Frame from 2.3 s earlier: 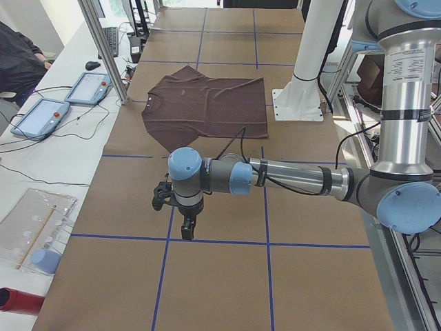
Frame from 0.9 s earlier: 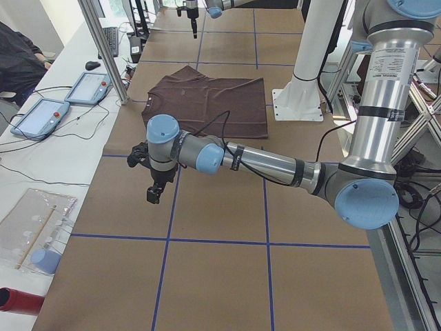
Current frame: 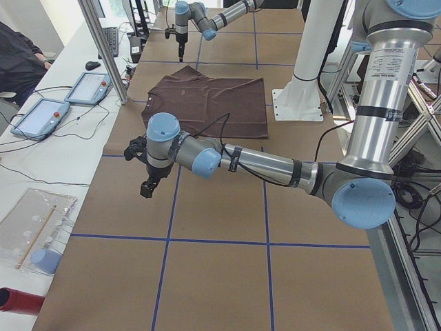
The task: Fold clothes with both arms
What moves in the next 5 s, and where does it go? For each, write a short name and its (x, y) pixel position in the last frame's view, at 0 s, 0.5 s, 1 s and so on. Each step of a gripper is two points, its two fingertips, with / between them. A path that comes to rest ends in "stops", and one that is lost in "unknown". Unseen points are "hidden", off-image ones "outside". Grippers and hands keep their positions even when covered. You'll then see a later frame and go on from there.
robot's left gripper: (149, 195)/(164, 177) (149, 196)/(164, 178) (149, 197)/(164, 178) (149, 197)/(164, 179) (149, 197)/(164, 179) (149, 197)/(164, 178) (149, 197)/(164, 179) (150, 199)/(164, 181) (149, 201)/(163, 182) (145, 199)/(159, 181) (149, 171)/(159, 154)
robot's right gripper: (182, 62)/(183, 56) (184, 70)/(186, 62) (185, 71)/(187, 64) (187, 71)/(188, 65) (188, 71)/(189, 66) (188, 71)/(189, 68) (186, 69)/(186, 69) (180, 73)/(180, 73) (180, 89)/(180, 89) (180, 91)/(179, 88) (181, 72)/(183, 64)

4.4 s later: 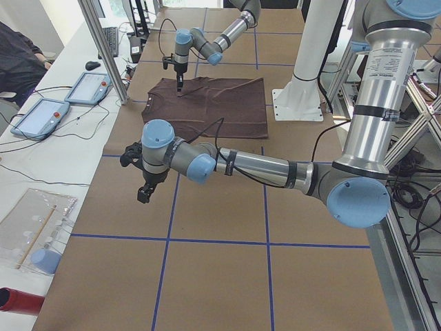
robot's left gripper: (147, 200)/(161, 182) (147, 175)/(158, 157) (167, 157)/(171, 141) (176, 155)/(177, 140) (175, 158)/(176, 144) (174, 157)/(175, 144) (174, 157)/(175, 146) (175, 155)/(175, 148) (175, 147)/(175, 146) (173, 123)/(173, 123) (181, 115)/(181, 114)
robot's right gripper: (180, 92)/(180, 89) (180, 75)/(182, 68) (187, 54)/(188, 48) (192, 50)/(193, 44) stops

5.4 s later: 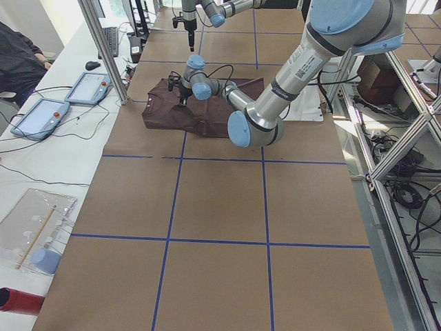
robot's left gripper: (181, 108)/(181, 107) (180, 110)/(180, 103) (190, 113)/(192, 100) (203, 113)/(206, 100) (204, 113)/(207, 99) (204, 112)/(207, 99) (204, 112)/(207, 99) (204, 113)/(207, 100) (206, 116)/(208, 103) (237, 124)/(234, 110) (264, 132)/(258, 120)
robot's right gripper: (193, 53)/(194, 46) (194, 53)/(194, 47) (205, 54)/(206, 48) (235, 66)/(237, 59) (258, 78)/(260, 71) (262, 81)/(263, 74) (263, 82)/(264, 77) (263, 81)/(263, 79) (262, 79)/(262, 79) (258, 77)/(258, 77) (257, 76)/(257, 76)

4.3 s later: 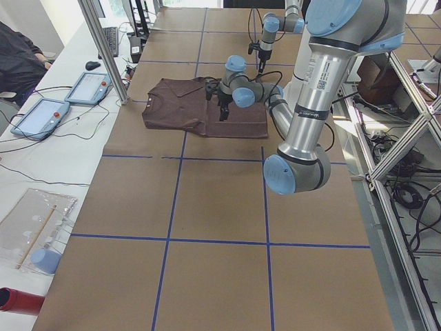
brown T-shirt: (204, 107) (204, 107) (204, 107) (204, 107) (204, 107) (204, 107) (204, 107) (207, 104) (214, 101) (215, 102) (211, 104)
robot's left gripper: (221, 121)/(220, 107) (256, 129)/(251, 116) (269, 135)/(263, 124) (269, 137)/(263, 128) (268, 140)/(263, 131) (268, 140)/(264, 134) (266, 136)/(266, 136) (269, 123)/(268, 122) (276, 106)/(276, 106) (282, 98)/(282, 97) (257, 96)/(257, 96)
robot's right gripper: (260, 78)/(260, 77) (257, 76)/(257, 76) (256, 76)/(256, 76) (255, 76)/(255, 76) (254, 76)/(254, 75) (254, 75)/(254, 75) (254, 75)/(254, 75) (255, 70)/(255, 70) (266, 58)/(266, 58) (267, 54)/(267, 54) (244, 56)/(244, 56)

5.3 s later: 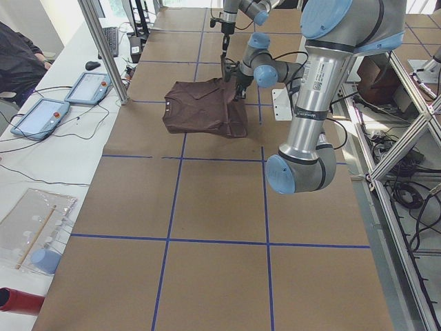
brown T-shirt: (209, 105) (203, 105) (198, 105) (197, 106) (196, 106) (196, 107) (196, 108) (196, 108) (196, 108) (196, 108) (203, 103)
robot's left gripper: (234, 102)/(234, 101) (205, 114)/(205, 113) (186, 127)/(186, 127) (176, 126)/(176, 126) (173, 126)/(173, 126) (173, 126)/(173, 124) (173, 126)/(174, 116) (175, 122)/(176, 109) stops
robot's right gripper: (223, 58)/(223, 57) (198, 61)/(198, 61) (183, 66)/(183, 65) (178, 68)/(178, 68) (178, 69)/(178, 69) (178, 71)/(179, 70) (188, 71)/(191, 67) (211, 72)/(214, 67) (218, 80)/(219, 74) (218, 81)/(219, 77) (218, 79)/(218, 79)

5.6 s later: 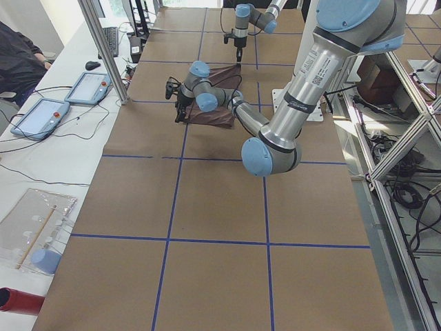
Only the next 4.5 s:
brown T-shirt: (212, 97) (218, 94) (225, 91) (231, 88) (231, 88) (231, 88) (230, 89) (229, 90) (225, 93) (213, 101)
robot's left gripper: (177, 122)/(177, 108) (182, 118)/(182, 105) (210, 114)/(207, 100) (241, 117)/(235, 106) (244, 120)/(238, 110) (240, 120)/(235, 112) (239, 120)/(235, 114) (235, 117)/(235, 117) (219, 119)/(219, 119) (182, 122)/(181, 122)
robot's right gripper: (239, 68)/(239, 68) (269, 64)/(268, 63) (257, 61)/(256, 57) (244, 55)/(244, 52) (242, 54)/(242, 51) stops

